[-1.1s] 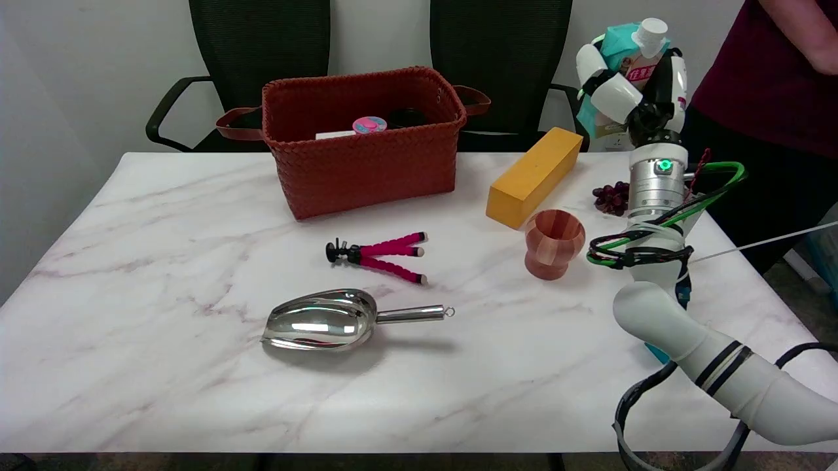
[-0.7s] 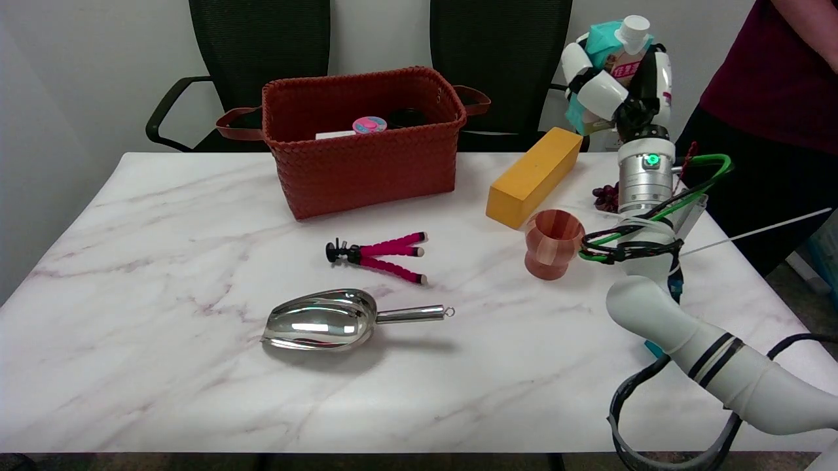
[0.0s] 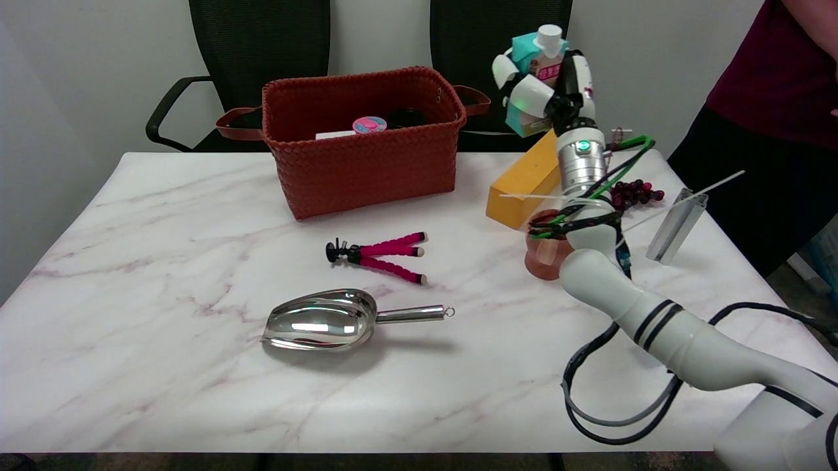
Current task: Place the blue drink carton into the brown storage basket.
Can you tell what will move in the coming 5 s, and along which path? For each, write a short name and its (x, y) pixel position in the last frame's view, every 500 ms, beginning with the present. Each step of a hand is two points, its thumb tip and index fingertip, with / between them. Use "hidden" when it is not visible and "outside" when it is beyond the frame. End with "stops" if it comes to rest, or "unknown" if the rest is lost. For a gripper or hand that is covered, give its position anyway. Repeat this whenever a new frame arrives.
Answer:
blue drink carton: (537, 85) (486, 86) (436, 73) (388, 56) (379, 55) (398, 62) (411, 73) (395, 109) hidden hidden hidden
white robot hand: (500, 60)/(515, 50) (451, 66)/(465, 55) (402, 62)/(415, 45) (354, 55)/(364, 31) (349, 65)/(354, 35) (366, 72)/(370, 41) (373, 79)/(380, 50) (367, 97)/(402, 32) (361, 103)/(416, 14) (410, 101)/(469, 19) (490, 103)/(555, 31)

